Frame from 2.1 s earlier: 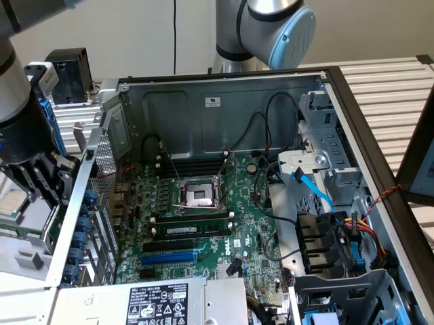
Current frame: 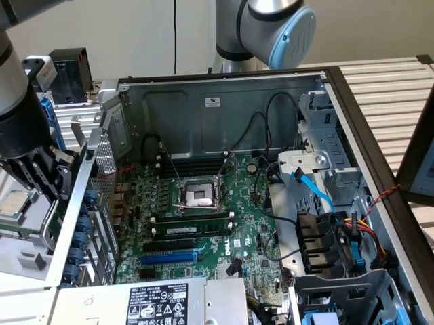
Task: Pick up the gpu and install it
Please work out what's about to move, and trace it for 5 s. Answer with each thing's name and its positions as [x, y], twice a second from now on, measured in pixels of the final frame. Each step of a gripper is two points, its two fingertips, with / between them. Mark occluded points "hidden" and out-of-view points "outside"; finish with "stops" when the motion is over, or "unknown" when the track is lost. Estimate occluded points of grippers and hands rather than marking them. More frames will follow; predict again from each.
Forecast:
green graphics card with black fan: [66, 196] [64, 188] [61, 178] [57, 167] [52, 154] [47, 141] [41, 126] [39, 111] [41, 96] [44, 79] [48, 69]
black two-finger gripper: [54, 205]/[67, 205] [51, 197]/[64, 197] [48, 188]/[61, 188] [43, 177]/[56, 177] [37, 164]/[51, 164] [30, 151]/[45, 151] [24, 136]/[39, 136] [21, 121]/[36, 121] [22, 105]/[38, 105] [26, 89]/[41, 89] [30, 78]/[45, 78]

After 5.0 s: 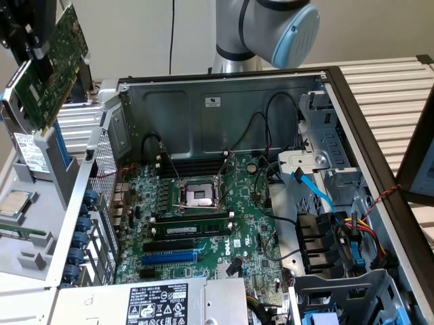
green graphics card with black fan: [48, 69] [52, 66] [57, 63] [67, 60] [80, 59] [96, 58] [112, 59] [127, 61] [142, 62] [155, 64] [163, 64]
black two-finger gripper: [30, 78]/[45, 78] [33, 74]/[49, 74] [39, 71]/[56, 71] [49, 69]/[66, 69] [64, 67]/[80, 67] [81, 66]/[97, 66] [98, 65]/[114, 65] [114, 65]/[131, 65] [130, 65]/[146, 64] [144, 64]/[160, 64] [152, 64]/[169, 64]

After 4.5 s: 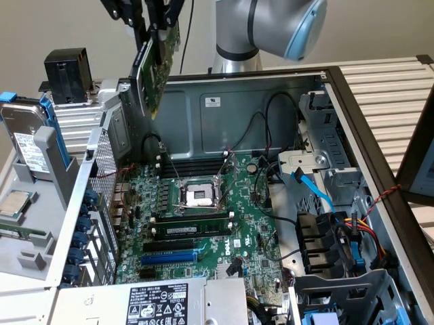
green graphics card with black fan: [155, 64] [163, 64] [170, 65] [176, 65] [180, 66] [180, 66] [180, 66] [180, 66] [179, 66] stops
black two-finger gripper: [144, 64]/[160, 64] [152, 64]/[169, 64] [160, 64]/[176, 64] [166, 64]/[182, 64] [170, 64]/[187, 64] stops

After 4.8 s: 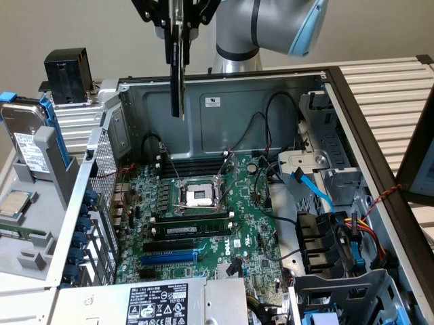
black two-finger gripper: [169, 64]/[186, 64] [169, 66]/[185, 64] [168, 67]/[185, 64] [168, 68]/[184, 64] [168, 69]/[183, 64] [167, 71]/[182, 65] [167, 72]/[181, 65] [167, 73]/[181, 66] stops

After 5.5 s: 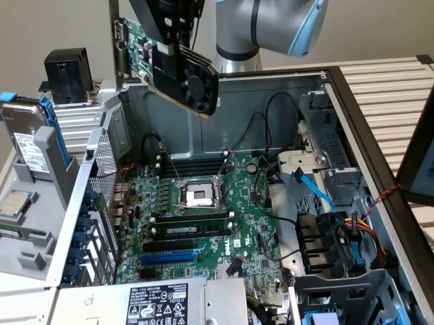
green graphics card with black fan: [168, 68] [168, 68] [168, 69] [168, 69] [169, 69] [170, 71] [171, 73] [173, 75] [173, 78] [170, 84] [166, 90]
black two-finger gripper: [170, 77]/[180, 68] [172, 77]/[180, 68] [174, 78]/[181, 69] [176, 79]/[182, 69] [178, 79]/[184, 69] [180, 81]/[185, 71] [183, 82]/[186, 72] [185, 84]/[188, 73] [187, 86]/[188, 76] [183, 92]/[184, 82] [180, 98]/[181, 88]

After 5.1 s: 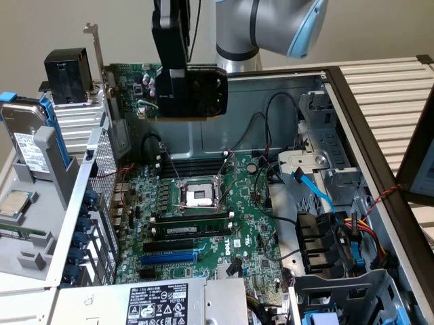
green graphics card with black fan: [165, 91] [164, 100] [164, 111] [165, 123] [167, 137] [168, 146] [168, 153] [169, 159] [170, 166] [171, 175] [172, 185]
black two-finger gripper: [180, 99]/[180, 89] [177, 108]/[178, 98] [178, 120]/[178, 109] [179, 132]/[179, 122] [180, 146]/[180, 135] [181, 154]/[181, 144] [181, 161]/[181, 151] [182, 167]/[182, 157] [183, 174]/[182, 164] [183, 183]/[183, 173] [184, 193]/[184, 183]

